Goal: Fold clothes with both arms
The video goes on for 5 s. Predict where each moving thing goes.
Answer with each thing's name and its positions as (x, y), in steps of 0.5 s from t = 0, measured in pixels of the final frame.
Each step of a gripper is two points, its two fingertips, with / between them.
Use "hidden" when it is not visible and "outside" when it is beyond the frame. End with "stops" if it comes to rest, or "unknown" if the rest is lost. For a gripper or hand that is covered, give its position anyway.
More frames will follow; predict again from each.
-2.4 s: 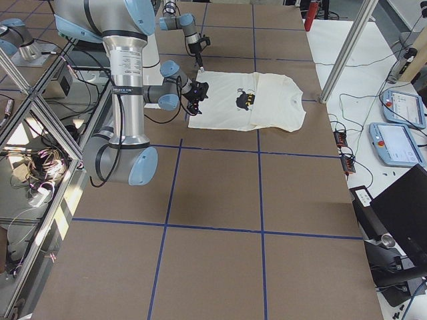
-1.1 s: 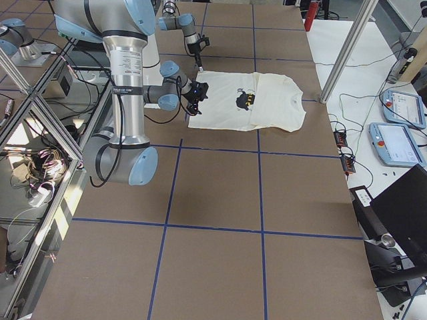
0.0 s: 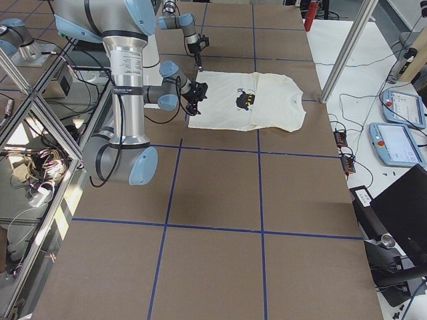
robot's left gripper: (202, 72)/(203, 73) (202, 71)/(202, 72) (200, 72)/(200, 73) (200, 72)/(200, 72) (200, 71)/(200, 71) (203, 69)/(203, 69) (204, 67)/(204, 67) (205, 67)/(205, 67) (204, 66)/(204, 66) (204, 66)/(204, 66) (202, 62)/(202, 62)
robot's right gripper: (206, 99)/(200, 114) (206, 99)/(200, 114) (206, 99)/(201, 114) (206, 99)/(201, 114) (204, 107)/(198, 121) (197, 119)/(190, 131) (194, 120)/(189, 129) (195, 120)/(189, 129) (195, 121)/(190, 129) (194, 124)/(193, 124) (188, 115)/(188, 115)

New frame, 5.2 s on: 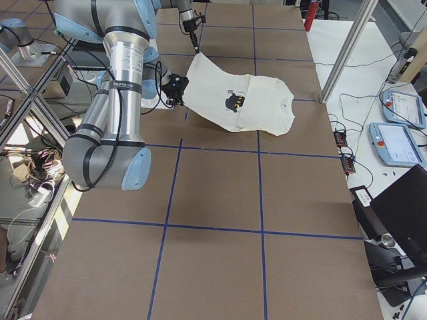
cream T-shirt with black print: (238, 99) (240, 100) (242, 101) (244, 101) stops
robot's left gripper: (199, 55)/(199, 55) (195, 37)/(195, 37) (224, 44)/(224, 44) (250, 45)/(250, 45) (260, 55)/(260, 55) (267, 68)/(267, 68) (267, 70)/(267, 70) (261, 62)/(259, 68) (239, 63)/(236, 67) (229, 71)/(227, 74) (225, 74)/(224, 76)
robot's right gripper: (184, 105)/(183, 106) (186, 90)/(186, 90) (214, 91)/(213, 91) (245, 95)/(245, 95) (260, 103)/(260, 103) (268, 119)/(268, 119) (269, 123)/(268, 124) (272, 115)/(268, 124) (272, 109)/(268, 121) stops

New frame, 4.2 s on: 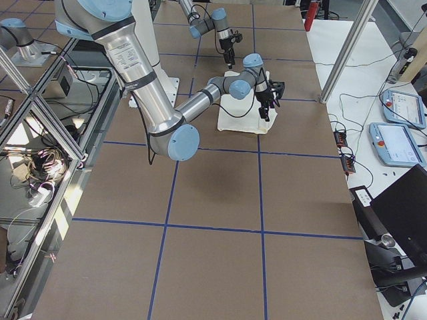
cream T-shirt with black print: (247, 103) (247, 103) (247, 103) (247, 103) (247, 103) (247, 103) (247, 103) (246, 103) (249, 95) (256, 88) (266, 84)
robot's left gripper: (234, 66)/(231, 70) (227, 73)/(225, 75) (225, 75)/(223, 77) (226, 75)/(226, 75) (230, 72)/(229, 73) (230, 71)/(228, 74) (229, 73)/(227, 76) (230, 76)/(230, 76) (241, 69)/(241, 69) (273, 58)/(273, 58) (290, 59)/(290, 59)

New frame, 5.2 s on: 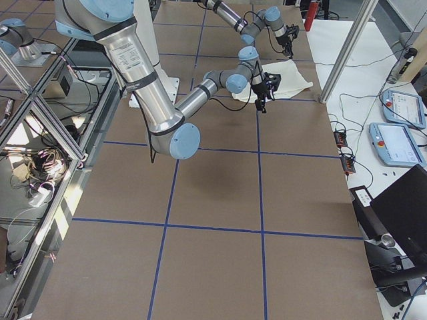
cream T-shirt with black print: (270, 82) (269, 82) (269, 82) (269, 82) (269, 82) (268, 83) (266, 86) (258, 93) (255, 95) stops
robot's left gripper: (292, 57)/(291, 59) (288, 46)/(285, 54) (287, 45)/(283, 52) (286, 45)/(283, 52) (286, 45)/(283, 52) (286, 45)/(282, 52) (286, 46)/(282, 53) (285, 46)/(281, 53) (283, 46)/(279, 53) (279, 45)/(274, 51) (275, 44)/(269, 50)
robot's right gripper: (270, 100)/(265, 113) (271, 94)/(266, 105) (266, 95)/(262, 103) (262, 97)/(259, 104) (261, 99)/(258, 104) (260, 100)/(260, 100) (252, 102)/(252, 102) (237, 107)/(237, 108) (234, 105)/(232, 111) (230, 93)/(231, 104) (231, 91)/(236, 99)

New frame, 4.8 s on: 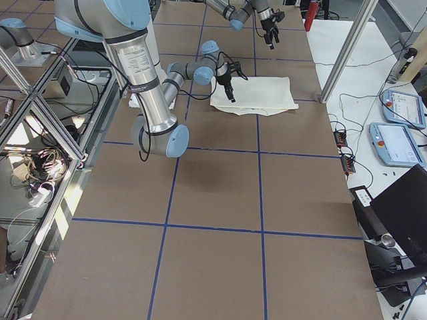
robot's left gripper: (278, 44)/(272, 50) (273, 43)/(265, 49) (272, 43)/(265, 49) (272, 43)/(265, 49) (272, 43)/(265, 49) (272, 43)/(265, 49) (272, 43)/(265, 49) (272, 43)/(265, 50) (272, 44)/(265, 50) (272, 44)/(265, 50) (266, 44)/(262, 49)
robot's right gripper: (233, 90)/(236, 100) (224, 93)/(231, 99) (213, 96)/(222, 100) (213, 98)/(219, 100) (215, 99)/(217, 99) (217, 98)/(218, 98) (220, 99)/(220, 100) (218, 106)/(218, 106) (214, 109)/(214, 109) (214, 106)/(215, 107) (218, 90)/(220, 100)

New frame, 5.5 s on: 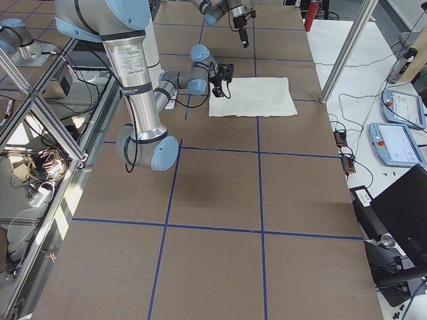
robot's left gripper: (243, 49)/(242, 50) (221, 66)/(224, 66) (210, 77)/(213, 77) (209, 79)/(212, 80) (210, 79)/(213, 80) (211, 80)/(214, 81) (212, 81)/(214, 81) stops
robot's right gripper: (228, 82)/(224, 96) (235, 87)/(228, 101) (236, 89)/(228, 103) (236, 89)/(228, 103) (236, 88)/(228, 102) (235, 88)/(228, 102) (236, 88)/(228, 102) (236, 88)/(228, 102) (236, 89)/(228, 103) (234, 90)/(226, 103) (223, 91)/(214, 101)

